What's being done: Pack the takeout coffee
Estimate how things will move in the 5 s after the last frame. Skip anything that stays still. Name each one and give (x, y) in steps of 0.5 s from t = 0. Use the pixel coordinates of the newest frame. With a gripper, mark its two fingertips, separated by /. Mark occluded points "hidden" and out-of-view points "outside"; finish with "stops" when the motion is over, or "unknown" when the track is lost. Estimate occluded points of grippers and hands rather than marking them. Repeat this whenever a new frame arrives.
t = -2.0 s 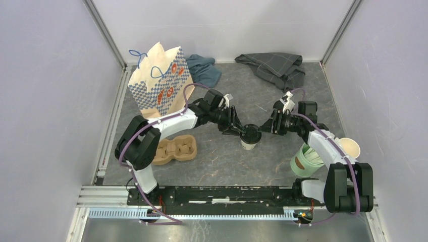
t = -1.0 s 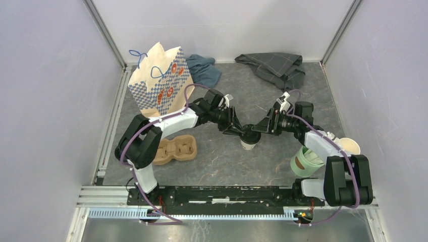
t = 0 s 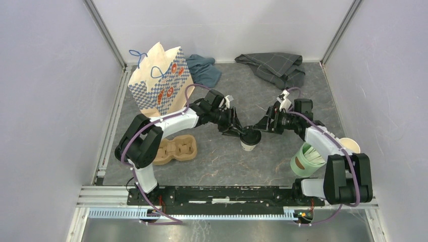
robot's left gripper: (240, 136)/(245, 133) (240, 136)/(244, 134) (235, 138)/(246, 133) (243, 123)/(253, 119) (241, 131)/(245, 129) (237, 139)/(244, 136) (237, 138)/(242, 136) (235, 139)/(241, 136) (235, 140)/(242, 136) (234, 141)/(241, 137) (235, 127)/(242, 123)
robot's right gripper: (253, 127)/(262, 129) (256, 136)/(259, 137) (256, 132)/(263, 134) (255, 137)/(261, 139) (254, 134)/(258, 136) (253, 130)/(260, 132) (253, 132)/(258, 134) (253, 134)/(257, 136) (250, 136)/(256, 138) (250, 137)/(255, 139) (251, 128)/(256, 129)

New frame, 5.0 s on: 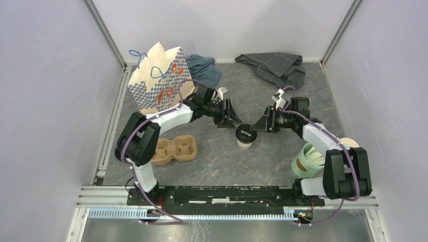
robot's left gripper: (236, 127)/(242, 123) (236, 130)/(240, 128) (228, 127)/(239, 123) (229, 139)/(235, 136) (232, 138)/(237, 136) (233, 138)/(236, 136) (232, 138)/(238, 135) (224, 131)/(236, 128) (205, 123)/(220, 120) (204, 127)/(219, 125) (204, 128)/(220, 125)
robot's right gripper: (251, 128)/(256, 129) (251, 130)/(255, 131) (249, 126)/(261, 125) (244, 128)/(257, 124) (249, 130)/(259, 129) (249, 134)/(256, 134) (250, 133)/(257, 134) (247, 126)/(261, 122) (239, 134)/(255, 125) (238, 136)/(256, 127) (240, 140)/(257, 131)

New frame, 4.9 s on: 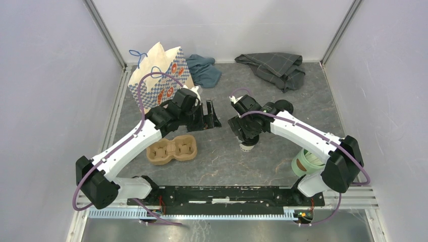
white coffee cup with black lid: (249, 139) (255, 137) (276, 134) (285, 134) stops
robot's left gripper: (204, 128)/(220, 125) (204, 128)/(220, 126) (204, 128)/(220, 125) (204, 120)/(220, 118) (191, 122)/(207, 120) (170, 130)/(185, 126) (168, 135)/(182, 130) (169, 136)/(183, 131) stops
robot's right gripper: (240, 139)/(257, 131) (245, 138)/(260, 131) (274, 131)/(291, 129) (277, 130)/(297, 128) (252, 118)/(270, 112) (197, 146)/(204, 145) (195, 150)/(200, 149) (196, 149)/(200, 149) (193, 146)/(196, 146) stops

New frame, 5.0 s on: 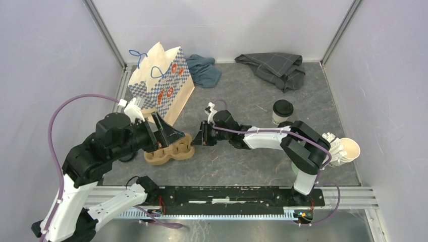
blue checkered paper bag: (162, 85) (162, 85) (162, 85) (162, 85) (162, 85) (162, 85) (162, 85) (169, 90) (218, 113) (238, 127) (238, 129)
brown pulp cup carrier: (169, 148) (169, 147) (168, 146) (167, 144) (164, 129) (225, 92) (250, 91) (259, 84) (268, 81) (266, 87) (256, 108)
robot's left gripper: (170, 138)/(184, 133) (171, 138)/(186, 133) (172, 137)/(186, 131) (174, 137)/(188, 131) (159, 106)/(175, 96) (148, 75)/(167, 65) (150, 76)/(163, 69) (176, 69)/(176, 69) (220, 92)/(220, 92) (227, 112)/(227, 112) (227, 112)/(227, 112)
robot's right gripper: (191, 144)/(193, 144) (189, 144)/(193, 144) (187, 143)/(189, 143) (188, 145)/(188, 145) (189, 125)/(189, 125) (247, 94)/(247, 94) (268, 94)/(268, 94) (276, 90)/(276, 90) (290, 90)/(290, 90) (286, 85)/(286, 85) (280, 108)/(280, 108)

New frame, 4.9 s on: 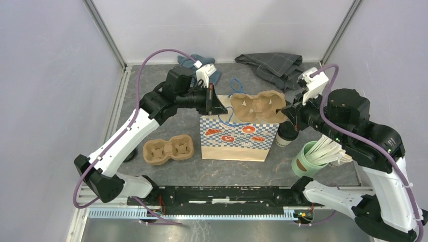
blue checkered paper bag: (238, 129) (237, 129) (236, 130) (236, 130) (230, 120) (224, 106) (223, 96) (228, 107) stops
brown pulp cup carrier: (257, 107) (241, 117) (238, 119) (236, 118) (233, 105) (230, 90) (227, 83) (225, 98) (223, 104) (222, 107) hidden
robot's left gripper: (227, 112)/(227, 112) (224, 119)/(227, 120) (197, 108)/(213, 103) (201, 113)/(214, 111) (206, 103)/(206, 103) (201, 85)/(201, 85) (200, 77)/(200, 77) (202, 89)/(202, 89) (204, 91)/(204, 91) (203, 91)/(203, 91) (199, 92)/(199, 92)
robot's right gripper: (281, 107)/(281, 107) (257, 116)/(257, 116) (255, 118)/(255, 118) (255, 117)/(255, 117) (252, 111)/(252, 111) (247, 88)/(247, 88) (245, 79)/(245, 79) (239, 94)/(239, 94) (233, 107)/(233, 107) (231, 104)/(234, 104) (228, 87)/(247, 83)

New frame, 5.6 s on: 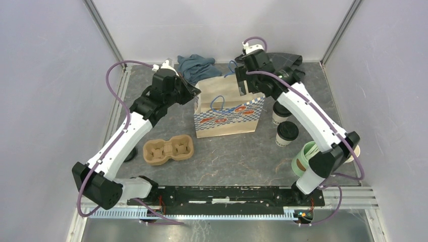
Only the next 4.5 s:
blue checkered paper bag: (228, 107) (225, 100) (220, 100) (217, 102) (218, 100) (213, 97) (209, 96) stops
brown pulp cup carrier: hidden hidden (219, 101) (216, 106) (218, 111) hidden hidden hidden hidden hidden
robot's left gripper: (200, 91)/(200, 91) (201, 86)/(201, 86) (192, 97)/(192, 97) (188, 101)/(188, 101) (184, 88)/(184, 88) (183, 88)/(185, 87) (176, 92)/(189, 86) (176, 95)/(190, 89) stops
robot's right gripper: (245, 88)/(264, 83) (257, 79)/(257, 79) (248, 90)/(248, 90) (246, 96)/(246, 96) (249, 88)/(249, 88) (256, 78)/(280, 72) (282, 120)/(303, 118) (280, 128)/(299, 126) stops

